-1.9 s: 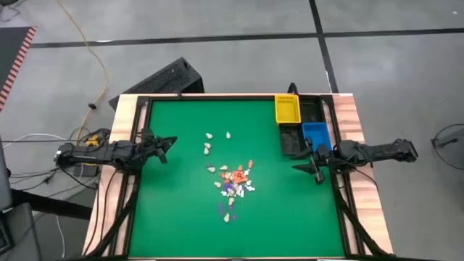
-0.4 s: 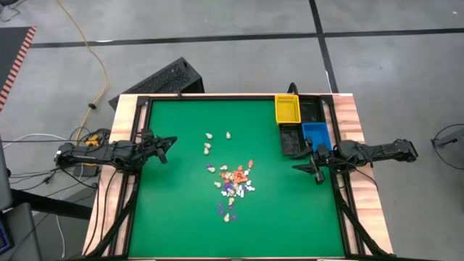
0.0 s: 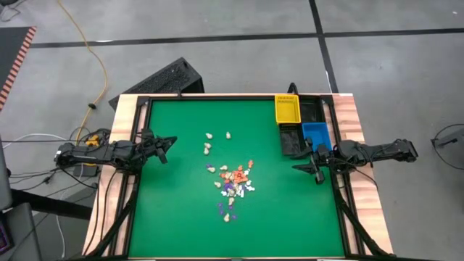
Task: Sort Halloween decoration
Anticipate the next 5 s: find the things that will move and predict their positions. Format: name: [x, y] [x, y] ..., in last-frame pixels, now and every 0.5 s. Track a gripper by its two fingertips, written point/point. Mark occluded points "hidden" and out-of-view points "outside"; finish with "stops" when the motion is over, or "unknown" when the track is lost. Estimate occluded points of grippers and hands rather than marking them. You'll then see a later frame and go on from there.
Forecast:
robot's right gripper: [290, 167]/[288, 159] [291, 167]/[288, 159] [290, 167]/[288, 159] [291, 167]/[288, 159] [290, 167]/[288, 159] [290, 167]/[288, 159] [290, 167]/[288, 159] [290, 167]/[288, 159] [290, 167]/[288, 159] [291, 166]/[289, 158] [307, 148]/[301, 143]

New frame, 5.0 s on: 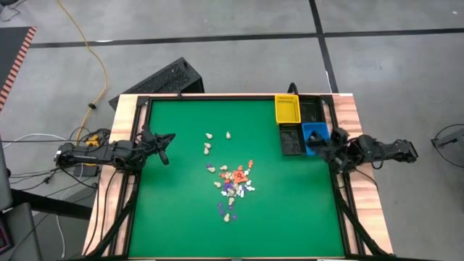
robot's left gripper: [175, 135]/[175, 135] [176, 137]/[176, 137] [176, 137]/[176, 137] [171, 128]/[171, 129] [166, 120]/[166, 124] [174, 113]/[177, 117] [173, 114]/[177, 119] [171, 115]/[175, 119] [171, 115]/[175, 118] [177, 118]/[182, 122] [179, 119]/[183, 123]
robot's right gripper: [307, 148]/[301, 143] [312, 140]/[307, 135] [310, 140]/[305, 135] [309, 133]/[306, 127] [288, 113]/[295, 103] [249, 116]/[257, 110] [226, 130]/[233, 123] [224, 136]/[232, 129] [226, 138]/[233, 131] [230, 136]/[234, 133] [230, 136]/[232, 134]

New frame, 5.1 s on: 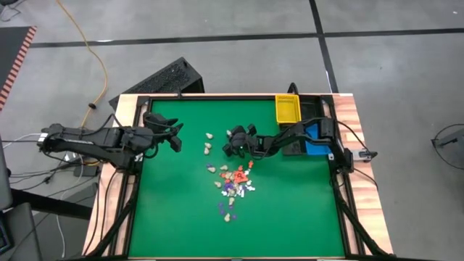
small beige toy skull: [229, 133] [238, 115] hidden hidden hidden hidden hidden hidden hidden hidden hidden
robot's right gripper: [229, 136]/[232, 134] [238, 116]/[241, 114] [286, 102]/[289, 101] [305, 108]/[309, 108] [300, 109]/[311, 110] [261, 101]/[271, 95] [225, 122]/[232, 113] [205, 135]/[210, 125] [206, 137]/[211, 128] stops

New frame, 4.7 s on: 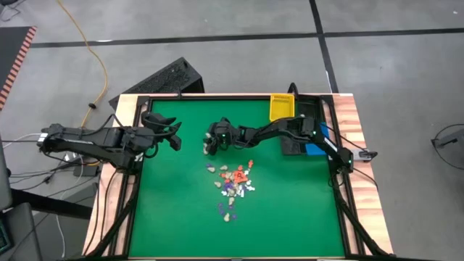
small beige toy skull: [209, 136] [209, 133] [209, 131] [218, 123] [243, 106] [289, 96] hidden hidden hidden hidden [302, 117]
robot's right gripper: [205, 139]/[210, 130] [206, 139]/[210, 133] [207, 137]/[209, 134] [208, 122]/[211, 119] [241, 103]/[244, 100] [286, 95]/[291, 94] [306, 100]/[311, 101] [307, 105]/[313, 106] [297, 99]/[306, 100] [254, 105]/[261, 99] [219, 125]/[223, 116]

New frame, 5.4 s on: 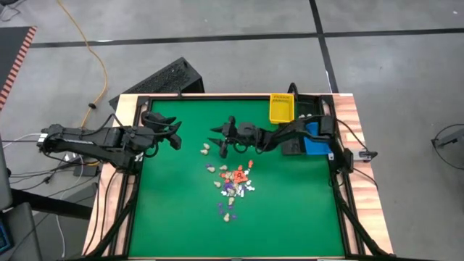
small beige toy skull: [207, 146] [207, 146] [207, 146] [208, 145] [209, 145] [209, 144] [210, 130] [212, 117] hidden hidden hidden
robot's right gripper: [208, 138]/[211, 129] [203, 142]/[206, 134] [203, 145]/[205, 137] [204, 148]/[207, 139] [205, 149]/[208, 142] [206, 146]/[208, 143] [204, 136]/[206, 133] [213, 111]/[216, 107] [256, 92]/[260, 90] [294, 93]/[298, 93] [301, 100]/[305, 100]

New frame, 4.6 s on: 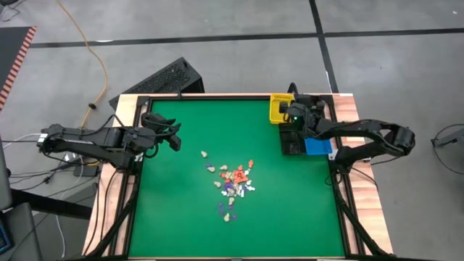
robot's right gripper: [297, 94]/[301, 95] [301, 101]/[306, 102] [301, 103]/[307, 105] [289, 97]/[298, 97] [249, 104]/[256, 98] [214, 127]/[218, 119] [200, 146]/[203, 137] [199, 152]/[201, 144] [200, 155]/[202, 146] stops

